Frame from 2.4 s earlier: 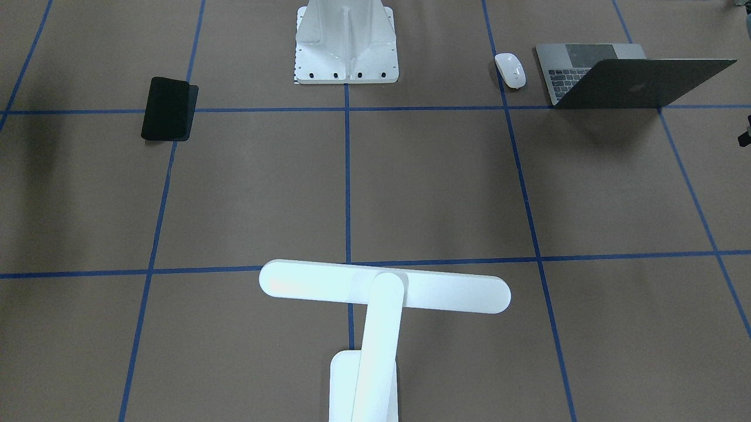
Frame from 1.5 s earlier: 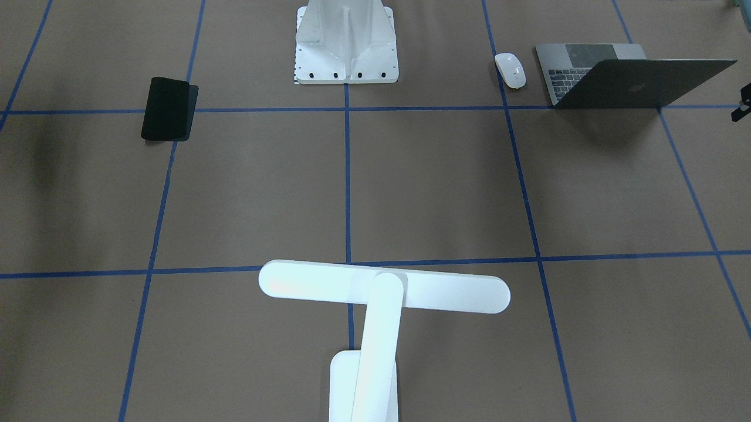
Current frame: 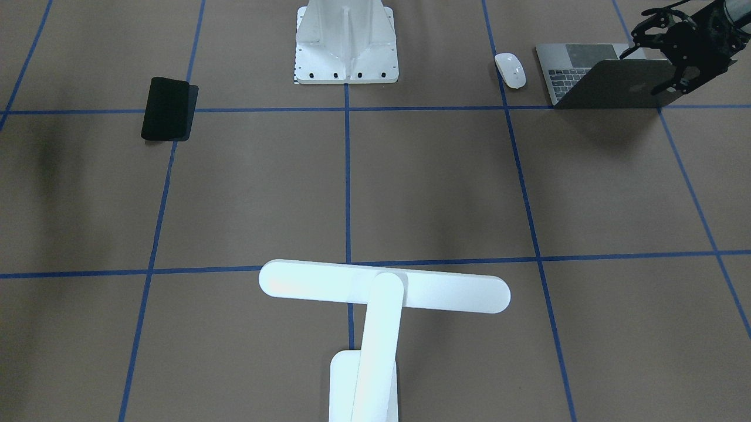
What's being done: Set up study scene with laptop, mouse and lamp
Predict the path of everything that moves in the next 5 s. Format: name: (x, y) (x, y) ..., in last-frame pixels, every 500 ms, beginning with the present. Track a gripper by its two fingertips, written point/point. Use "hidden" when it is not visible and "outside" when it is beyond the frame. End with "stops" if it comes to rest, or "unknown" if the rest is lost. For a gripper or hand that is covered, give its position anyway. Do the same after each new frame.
robot's left gripper: (637, 84)/(611, 49) (617, 86)/(595, 49) (615, 83)/(595, 47) (617, 83)/(598, 47) (615, 85)/(599, 49) (612, 84)/(599, 53) (612, 84)/(603, 59) (609, 79)/(604, 66) (608, 76)/(607, 70) (609, 75)/(609, 73) (614, 76)/(613, 74)

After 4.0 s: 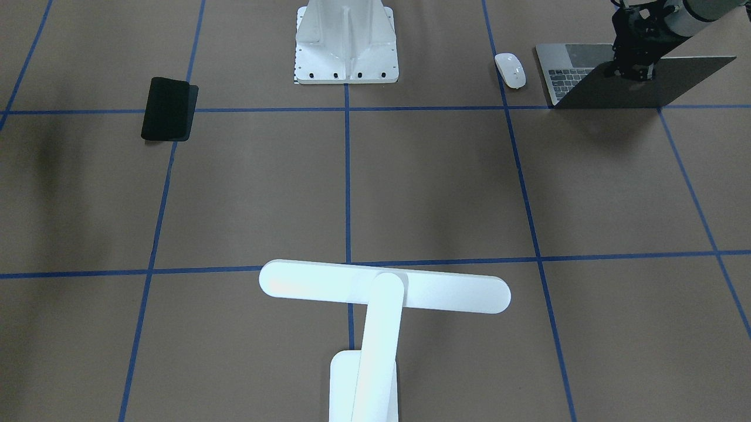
grey laptop: (622, 76) (621, 77) (620, 78) (617, 88) (613, 104) (608, 121) (609, 145) (602, 171) (556, 174) (510, 178) (491, 186)
robot's left gripper: (609, 76)/(607, 71) (609, 75)/(609, 73) (615, 77)/(614, 74) (613, 86)/(613, 84) (610, 108)/(609, 106) (617, 136)/(616, 133) (617, 151)/(616, 149) (598, 161)/(597, 159) (544, 169)/(543, 166) (483, 168)/(482, 166) (452, 177)/(451, 174)

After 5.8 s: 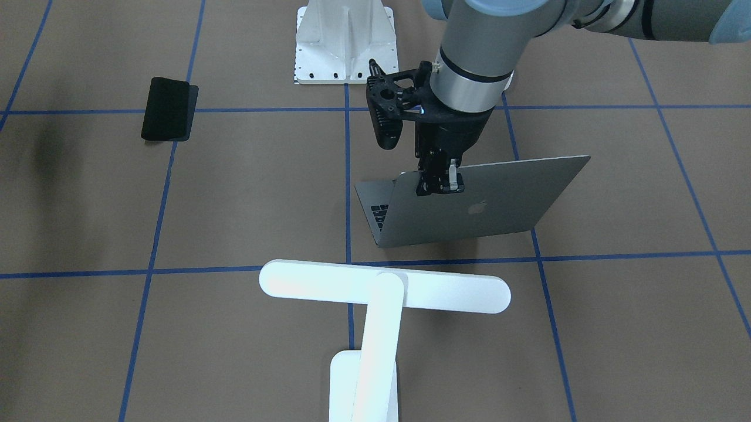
grey laptop: (468, 203) (474, 204) (480, 205) (481, 205) (474, 205) (467, 205) (463, 207) (461, 210) (455, 213) (449, 215) (446, 216)
robot's left gripper: (422, 192)/(421, 189) (405, 184)/(405, 182) (411, 184)/(410, 181) (437, 194)/(437, 192) (415, 191)/(415, 188) (408, 193)/(407, 191) (407, 198)/(407, 195) (410, 202)/(409, 200) (408, 206)/(407, 204) (406, 209)/(406, 205) (407, 212)/(405, 202)

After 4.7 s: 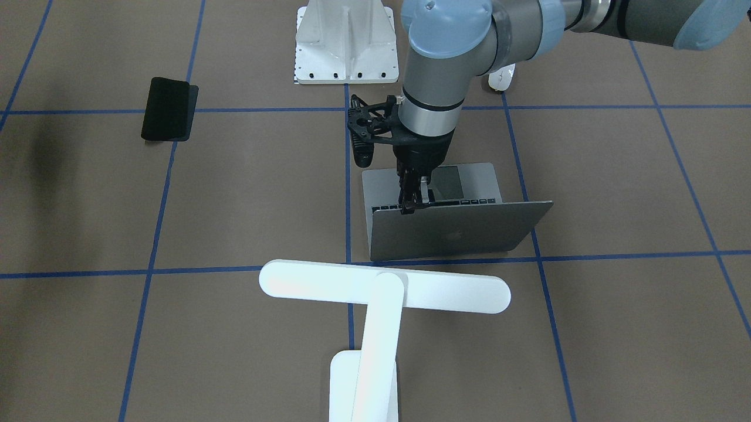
robot's left gripper: (407, 212)/(405, 203) (407, 212)/(404, 201) (407, 202)/(404, 187) (442, 184)/(431, 159) (530, 158)/(493, 123) (646, 162)/(597, 135) (698, 159)/(648, 141) (704, 164)/(658, 148) (701, 156)/(658, 141) stops
robot's right gripper: outside outside outside outside outside (44, 143)/outside (54, 134)/(6, 151) (57, 122)/(17, 133) (73, 107)/(39, 114) (121, 104)/(86, 113) (147, 109)/(114, 117)

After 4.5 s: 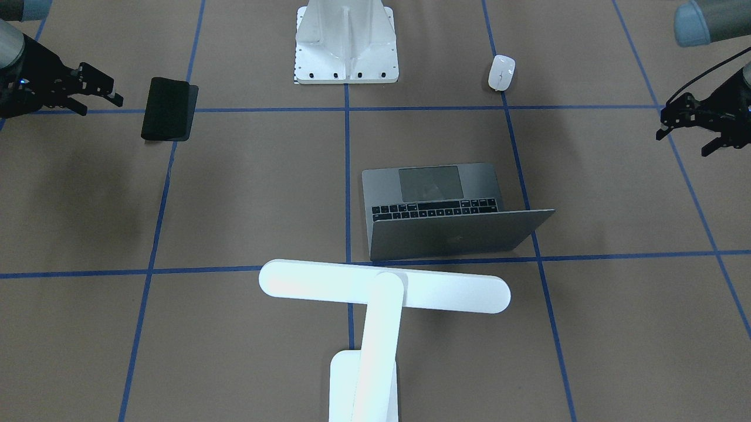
black mouse pad: (169, 109) (169, 109) (169, 109) (169, 109) (169, 109) (169, 109) (169, 109) (170, 109) (170, 109) (171, 110) (170, 125)
robot's right gripper: (117, 104)/(82, 113) (146, 108)/(112, 117) (153, 109)/(124, 116) (156, 113)/(129, 120) (160, 113)/(136, 119) (160, 113)/(139, 118) (161, 115)/(141, 120) (160, 117)/(142, 121) (157, 118)/(147, 120) (152, 120)/(150, 120) (152, 123)/(150, 123)

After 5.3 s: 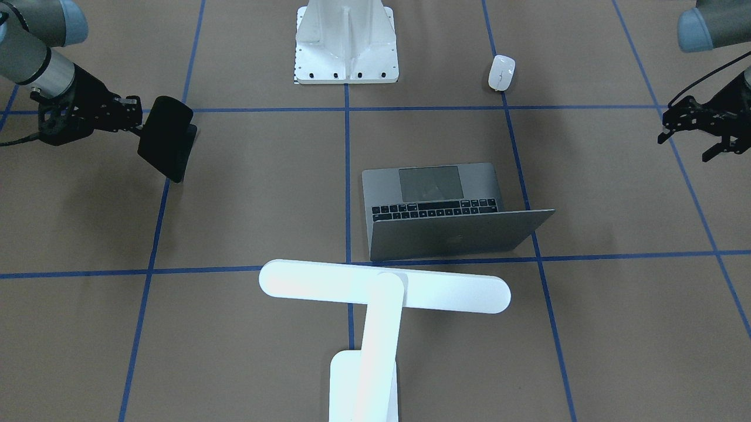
black mouse pad: (168, 138) (197, 151) (227, 164) (256, 176) (263, 175) (270, 174) (275, 199) (279, 220) stops
robot's left gripper: (702, 158)/(661, 141) (701, 158)/(660, 142) (701, 160)/(660, 143) (701, 161)/(660, 144) (702, 161)/(661, 145) (702, 161)/(661, 145) (702, 162)/(661, 146) (701, 161)/(660, 146) (694, 161)/(653, 149) (634, 150)/(597, 137) (587, 114)/(554, 100)
robot's right gripper: (149, 133)/(148, 133) (166, 159)/(164, 159) (203, 162)/(201, 163) (244, 175)/(242, 175) (251, 174)/(249, 174) (259, 172)/(257, 173) (264, 173)/(261, 174) (278, 171)/(242, 175) (272, 166)/(221, 172) (251, 174)/(200, 184) (245, 176)/(194, 186)

